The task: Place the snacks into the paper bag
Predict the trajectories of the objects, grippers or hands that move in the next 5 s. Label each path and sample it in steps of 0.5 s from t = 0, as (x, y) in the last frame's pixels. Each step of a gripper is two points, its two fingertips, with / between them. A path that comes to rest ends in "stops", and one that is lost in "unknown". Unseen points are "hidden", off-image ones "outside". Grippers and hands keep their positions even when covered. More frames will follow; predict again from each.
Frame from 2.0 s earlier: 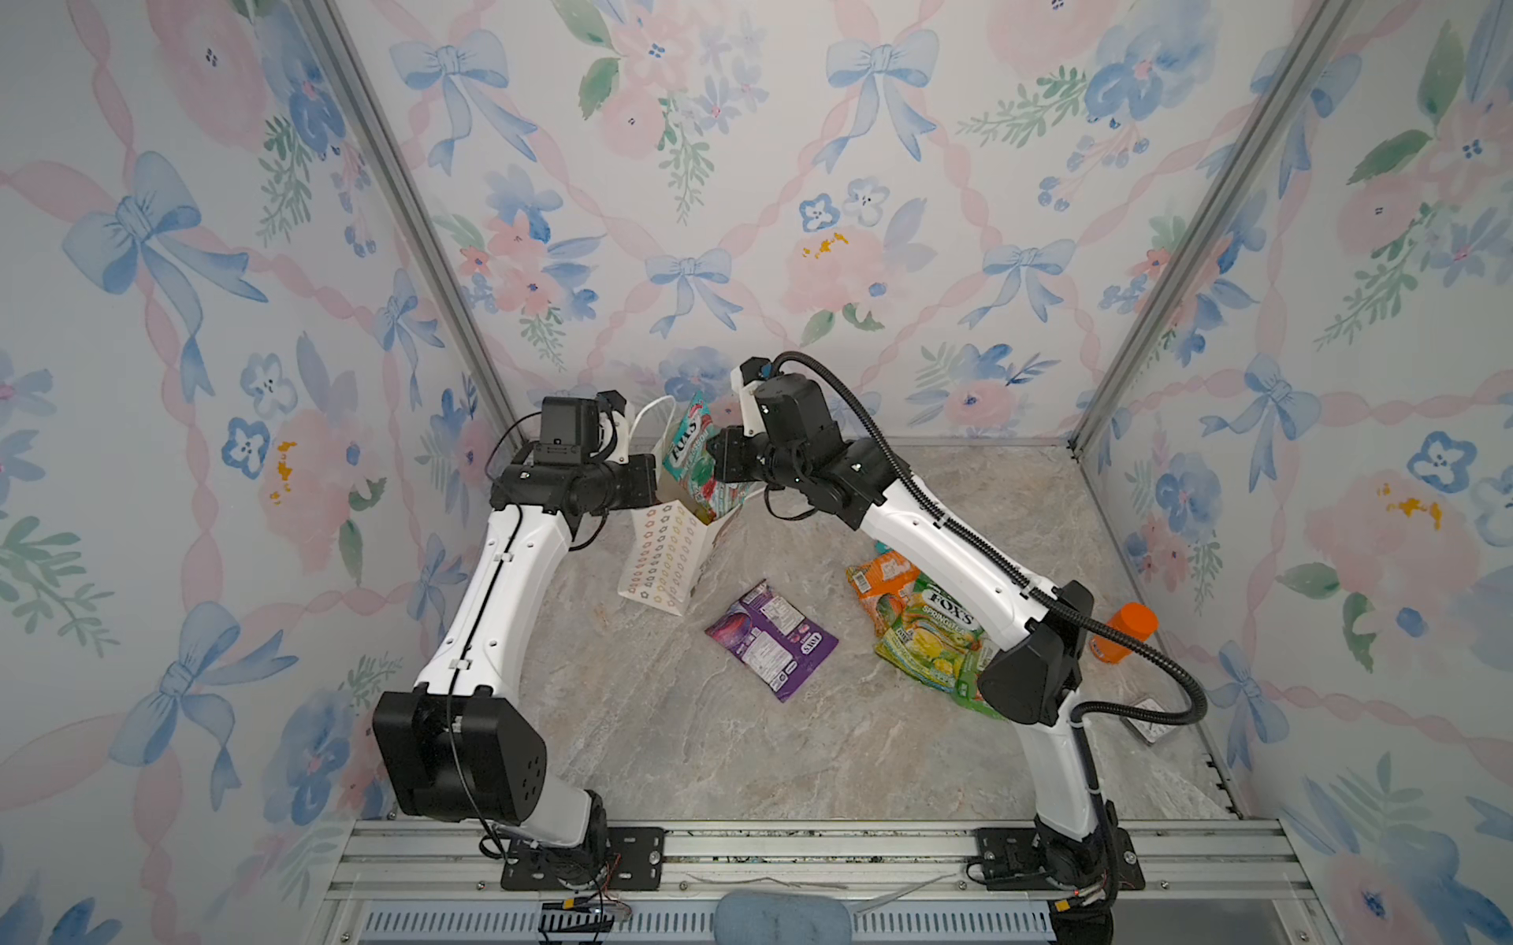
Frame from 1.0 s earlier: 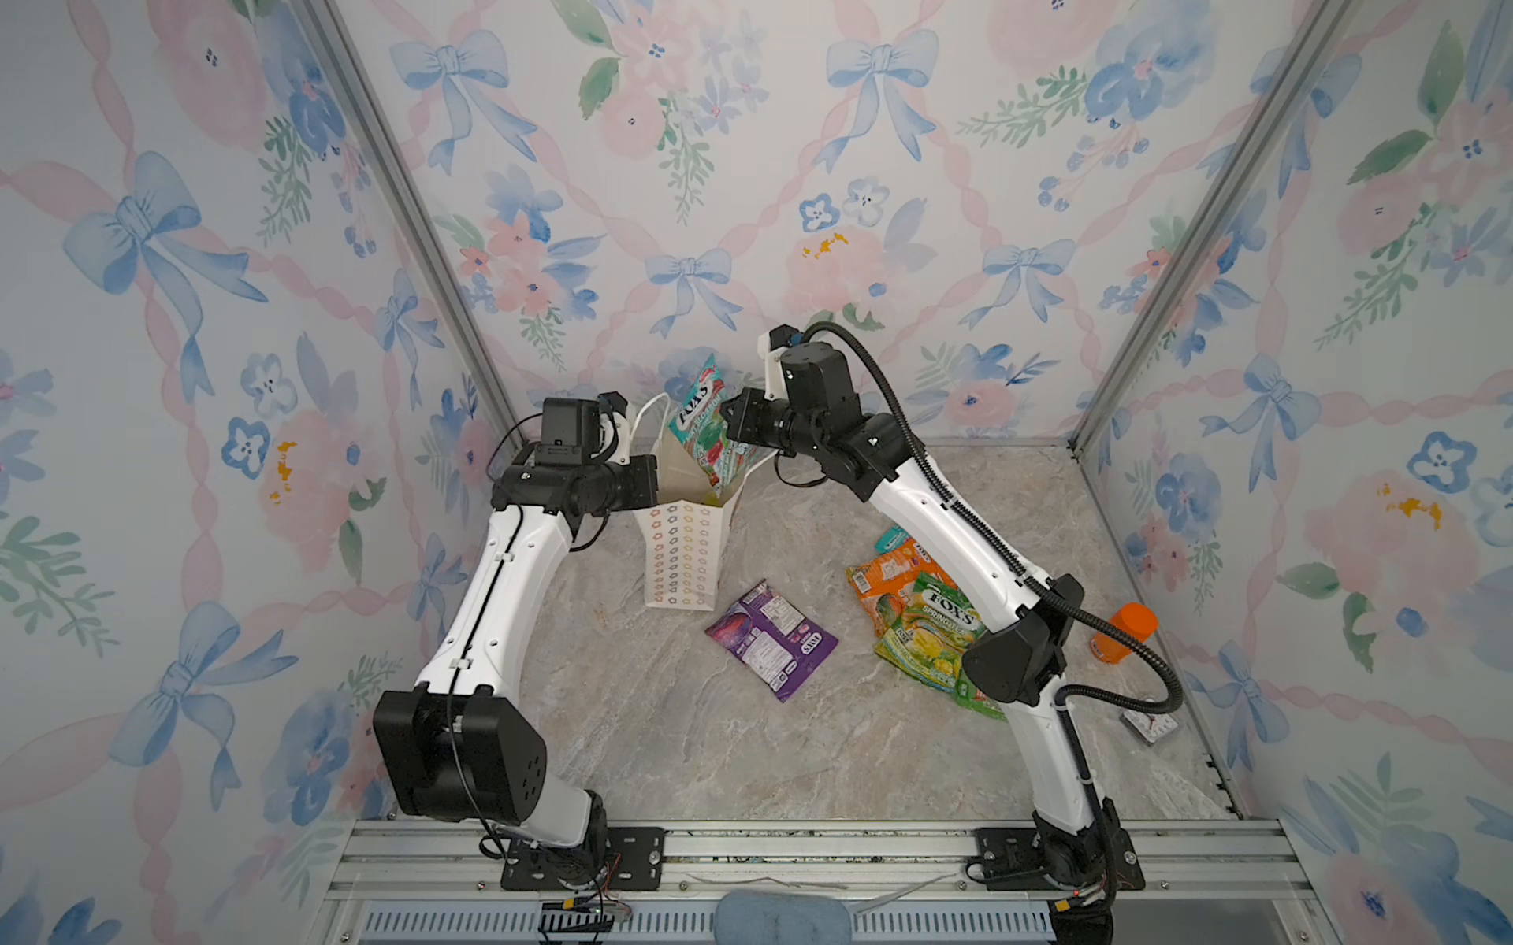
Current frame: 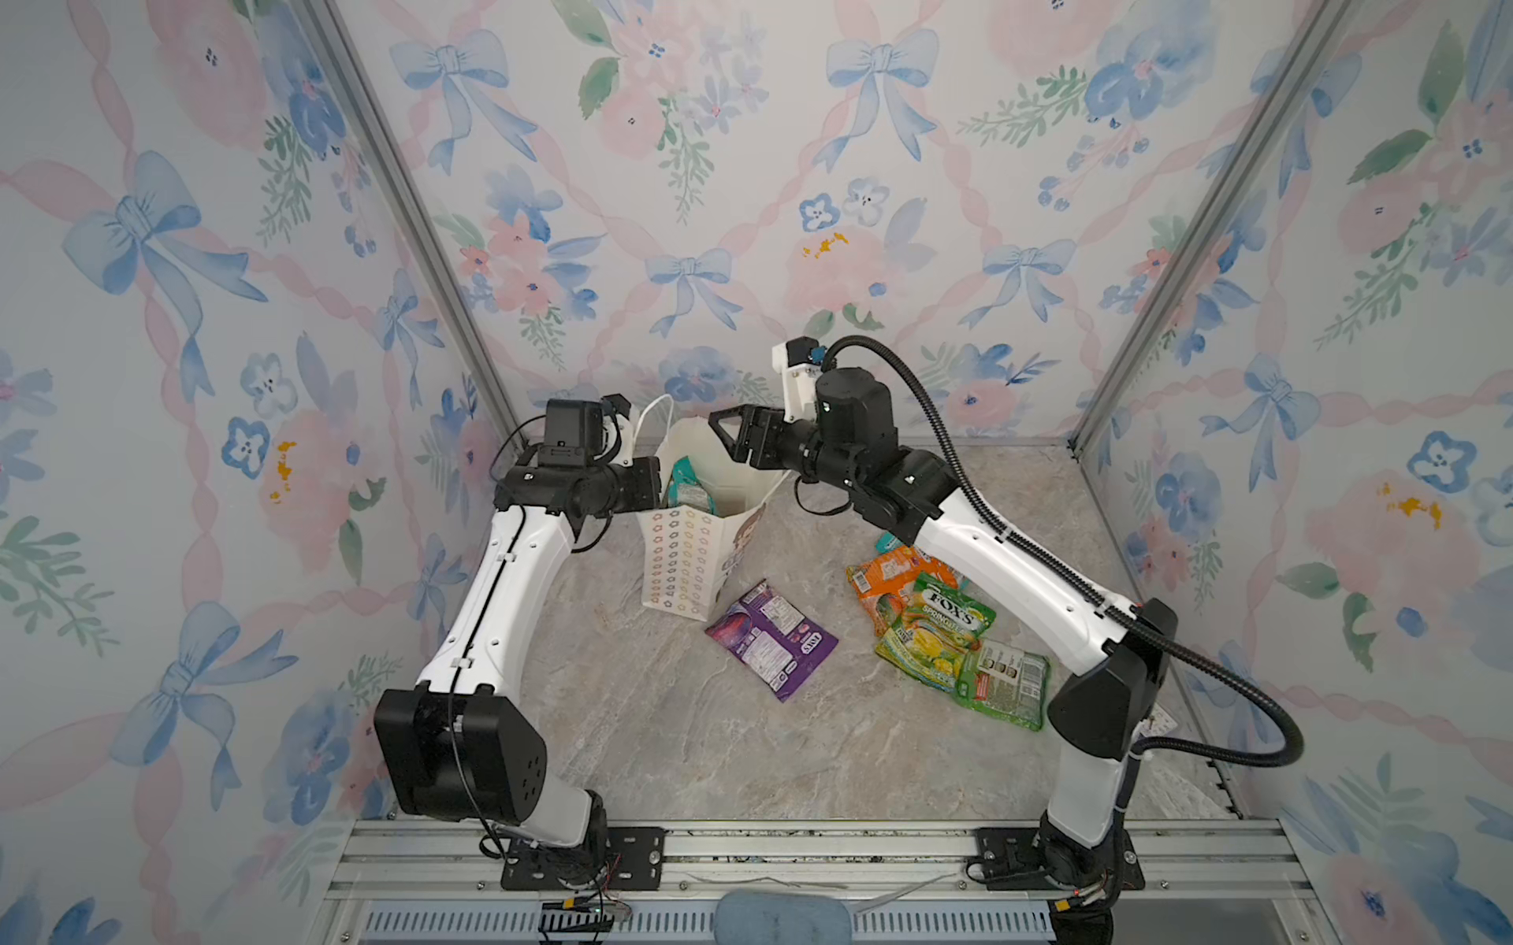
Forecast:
green and yellow Fox's candy packet: (934, 633) (934, 633) (934, 633) (933, 633) (927, 632) (914, 630) (903, 628) (900, 604) (876, 522) (798, 417) (716, 372)
right gripper: (709, 418)/(730, 456) (849, 531)/(865, 562) (920, 598)/(931, 625) (934, 624)/(944, 647) (926, 623)/(936, 644) (916, 622)/(922, 636) (908, 621)/(911, 628) (909, 600)/(912, 607) (887, 521)/(889, 529) (813, 419)/(815, 426) (732, 372)/(734, 379)

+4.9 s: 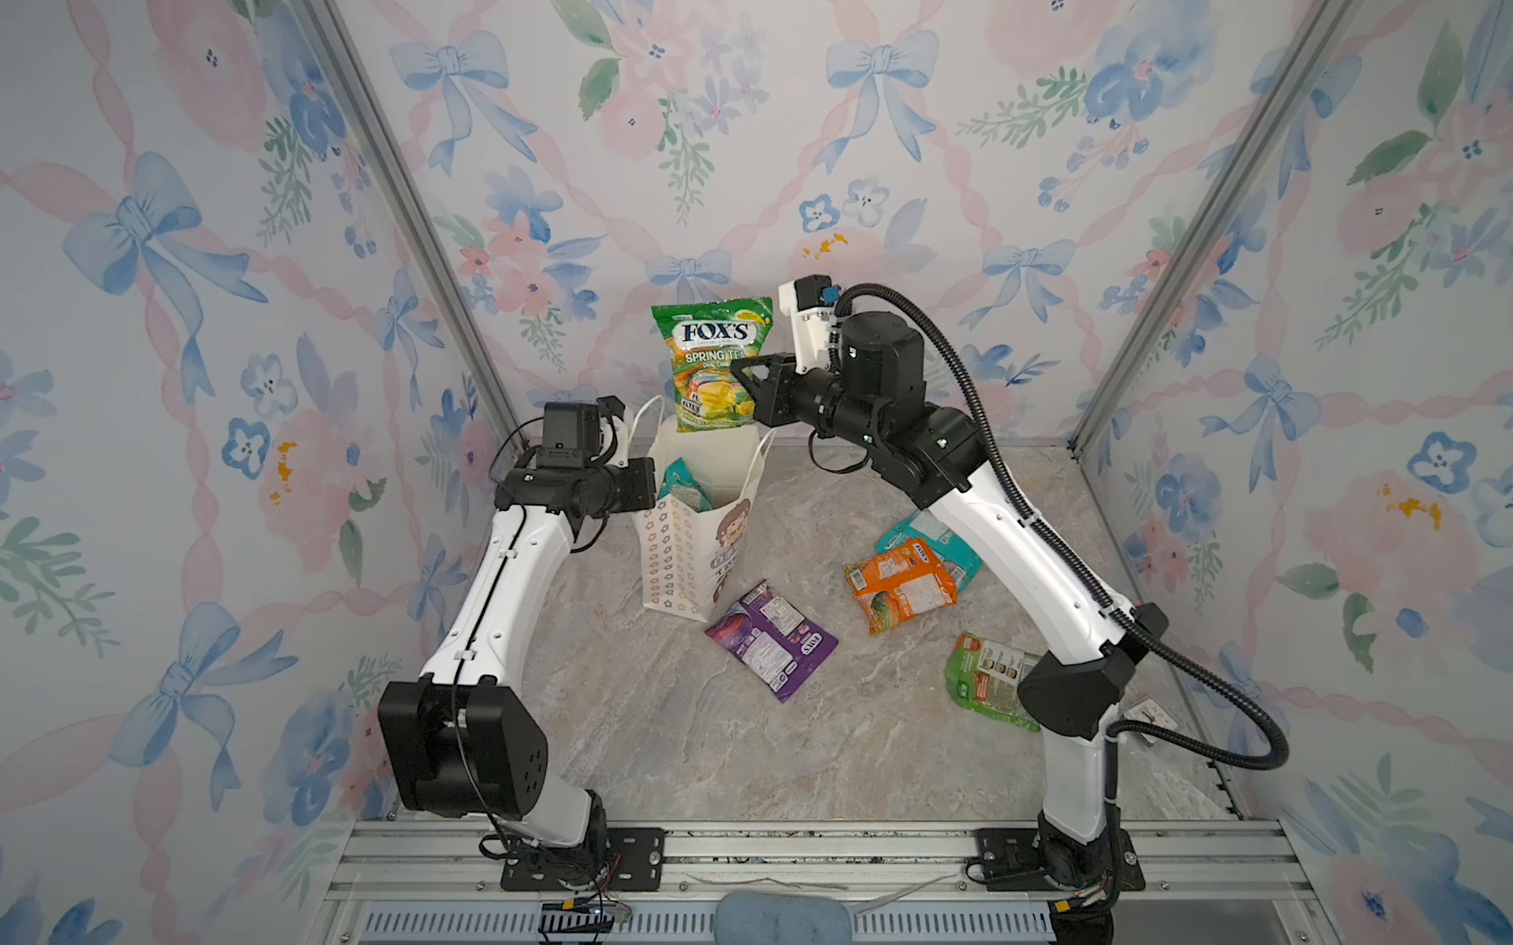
teal Fox's candy packet: (683, 501) (685, 501) (689, 503) (689, 504) (693, 509) (711, 524) stops
green and yellow Fox's candy packet: (714, 364) (726, 429) (738, 446) (733, 460) (726, 490) (753, 519) stops
right gripper: (730, 364)/(733, 371) (738, 425)/(741, 432) (751, 443)/(754, 450) (747, 448)/(753, 464) (742, 451)/(758, 486) (795, 460)/(815, 499) (856, 516)/(872, 547) (823, 614)/(832, 638) (818, 619)/(823, 640) (801, 605)/(806, 617) (782, 637)/(794, 665)

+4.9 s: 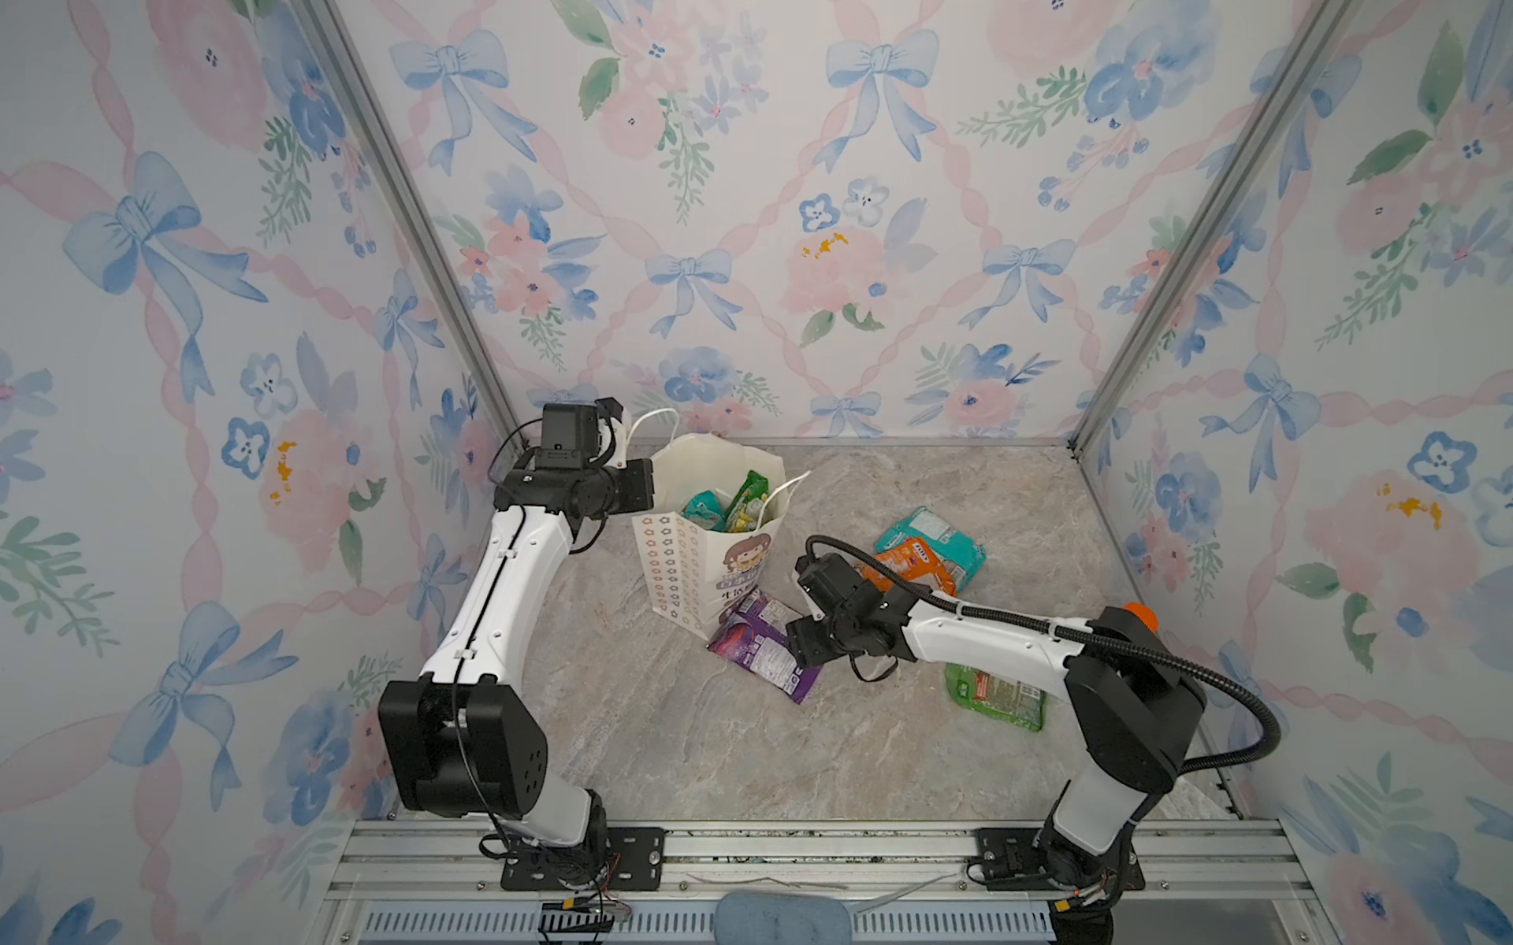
purple snack packet: (771, 645) (771, 645) (771, 645) (771, 645) (771, 645) (749, 621) (712, 548) (697, 480) (703, 458) (728, 463) (745, 475)
right gripper: (787, 631)/(797, 659) (764, 660)/(783, 687) (740, 670)/(765, 698) (742, 666)/(771, 692) (761, 661)/(771, 671) (745, 619)/(749, 626) (715, 544)/(718, 551) (700, 477)/(701, 484) (707, 459)/(707, 466) (732, 465)/(732, 472) (747, 475)/(747, 482)

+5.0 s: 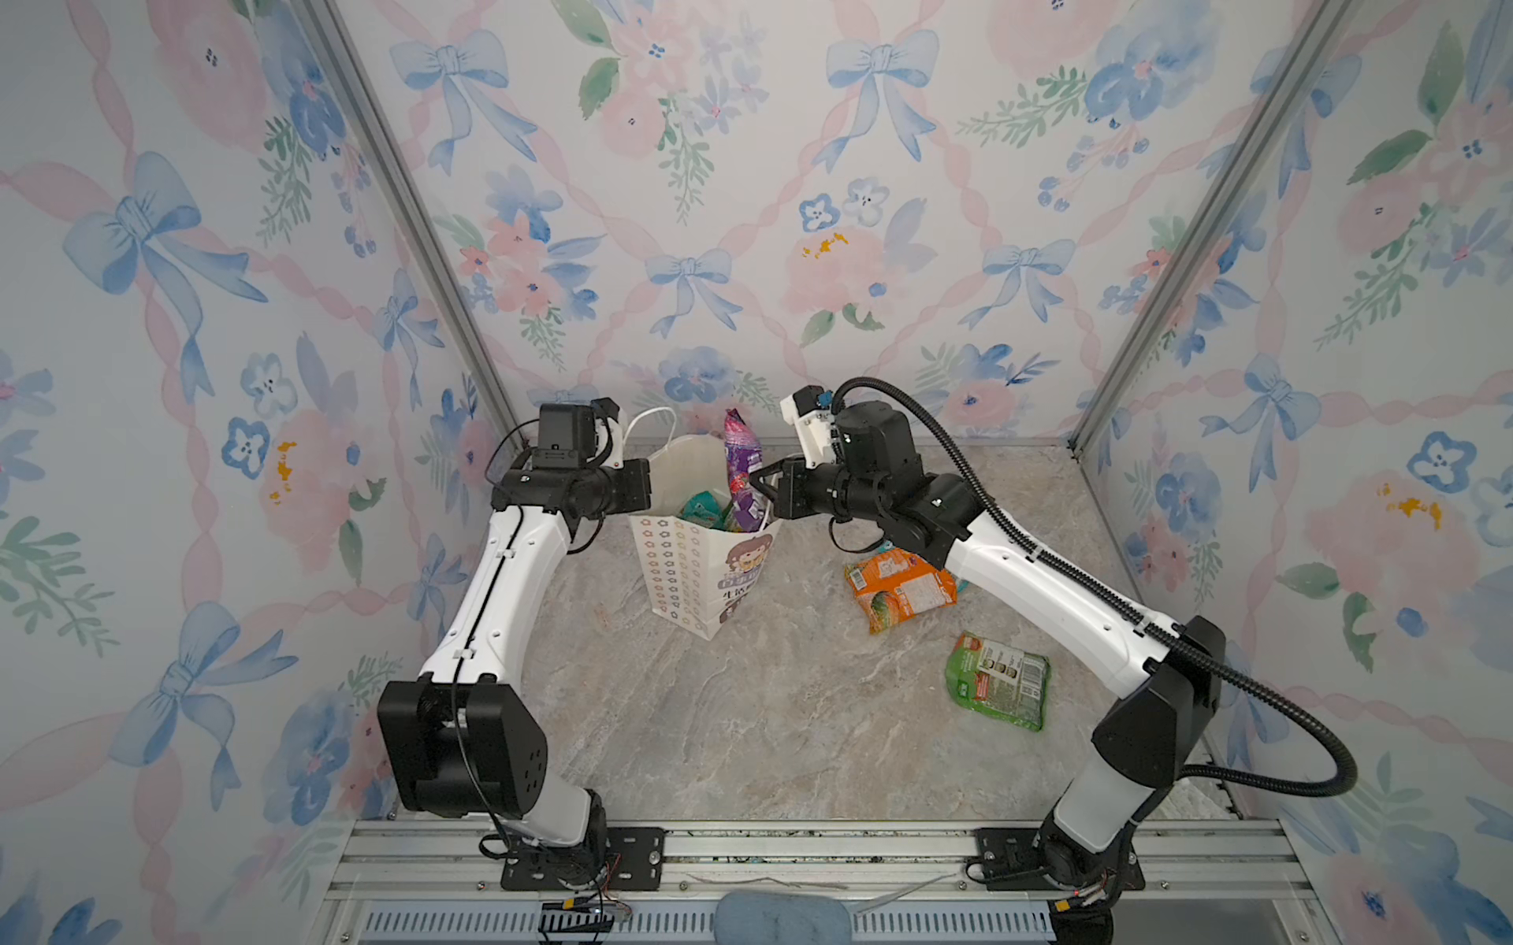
purple snack packet: (745, 475) (733, 487) (721, 487) (706, 490) (707, 506) (721, 516) stops
right gripper: (747, 475)/(747, 482) (735, 491)/(738, 498) (723, 480)/(726, 487) (701, 480)/(704, 487) (696, 481)/(707, 506) (764, 476)/(795, 515) (784, 482)/(825, 521) (767, 464)/(804, 498) (753, 455)/(768, 479) (749, 456)/(755, 475) (754, 475)/(772, 494)

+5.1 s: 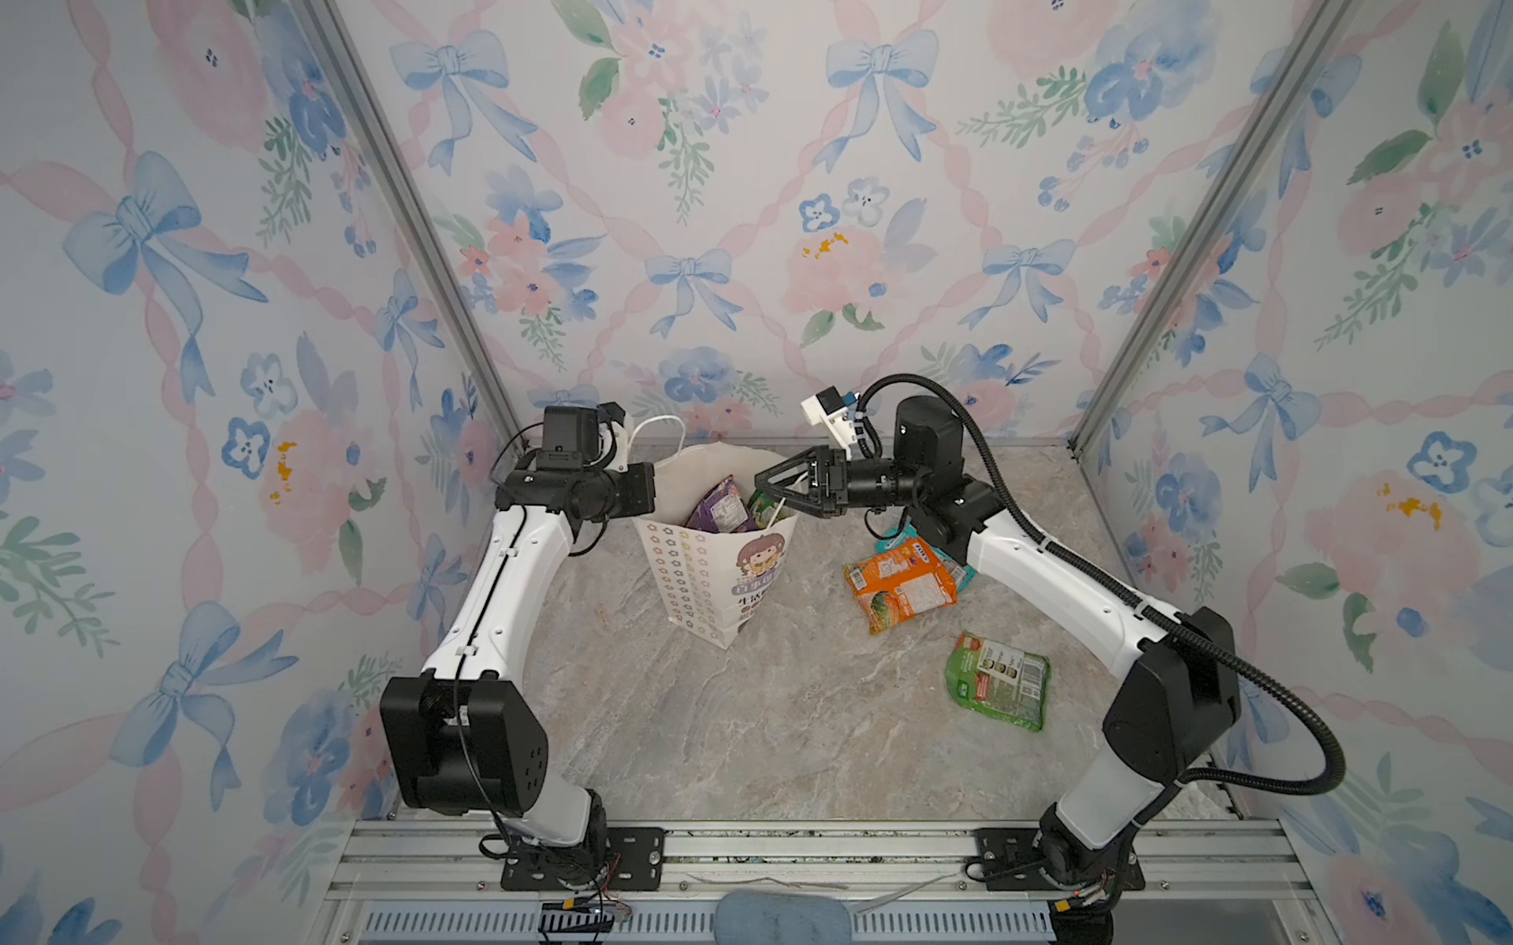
green snack packet: (998, 680) (998, 680) (998, 680) (998, 680) (998, 680) (998, 680) (998, 680) (998, 680) (998, 680) (998, 680) (966, 666)
right gripper: (754, 480)/(775, 498) (772, 484)/(793, 502) (776, 499)/(793, 514) (777, 517)/(789, 528) (775, 550)/(783, 562) (799, 550)/(792, 577) (820, 532)/(825, 564) (891, 524)/(922, 553) (940, 585)/(964, 608) (990, 646)/(1007, 663) (957, 636)/(973, 655)

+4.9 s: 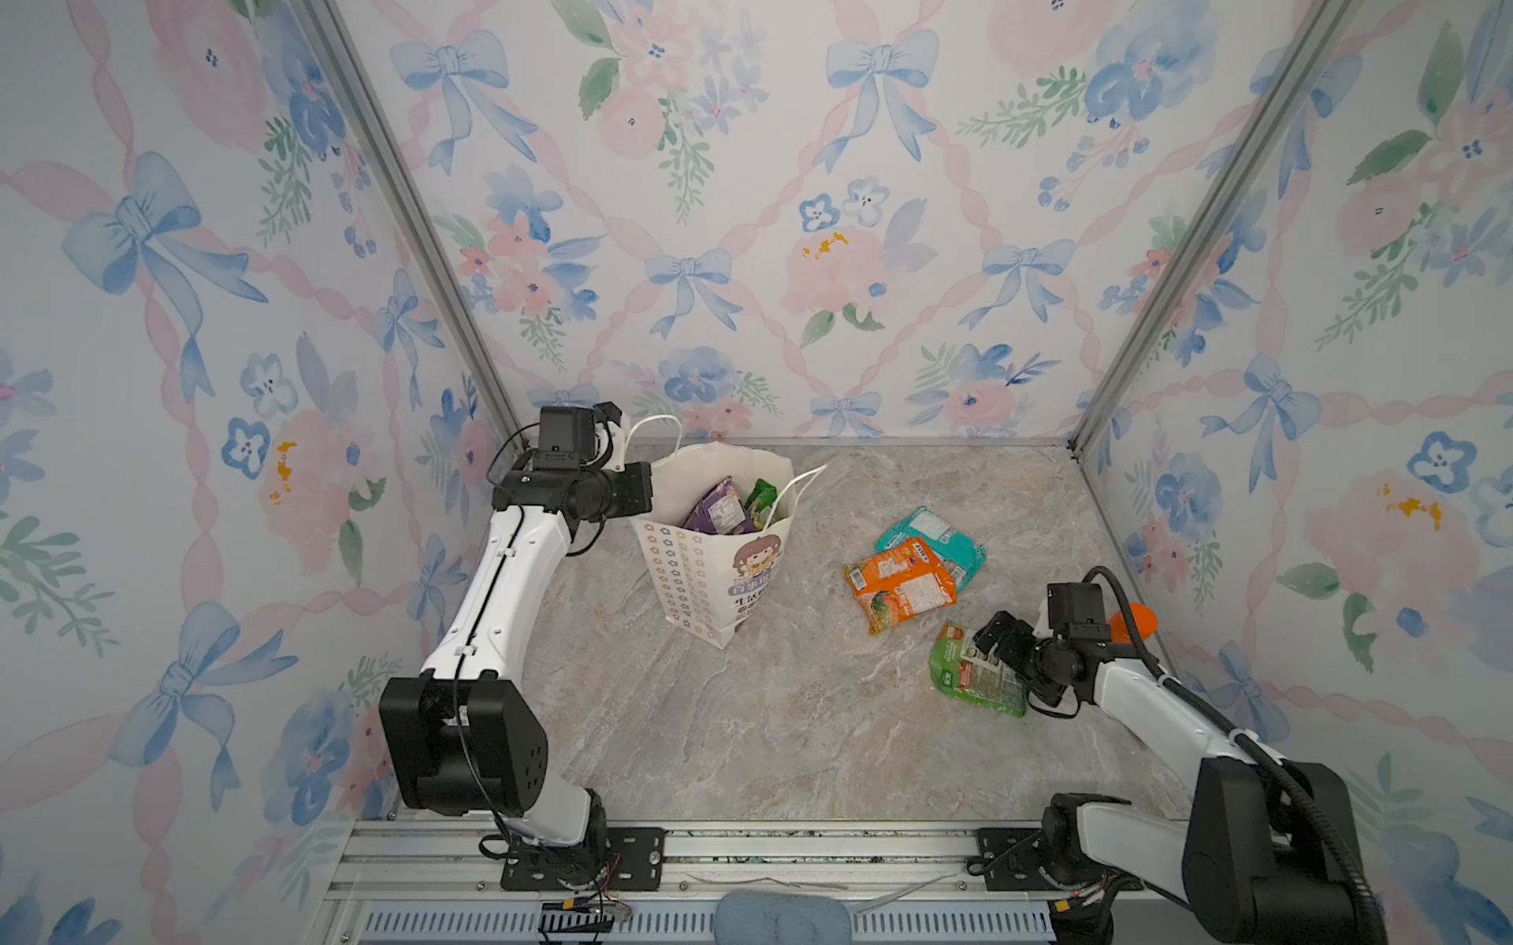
green snack packet: (981, 669) (915, 657) (917, 657) (909, 657) (875, 659) (870, 658) (846, 649) (841, 637) (845, 595) (865, 500) (875, 399)
right gripper: (974, 638)/(991, 657) (901, 627)/(914, 647) (920, 616)/(927, 634) (912, 628)/(920, 645) (880, 648)/(892, 664) (883, 649)/(893, 662) (875, 644)/(879, 654) (875, 630)/(878, 640) (876, 594)/(878, 601) (898, 509)/(901, 516) (910, 421)/(912, 428)

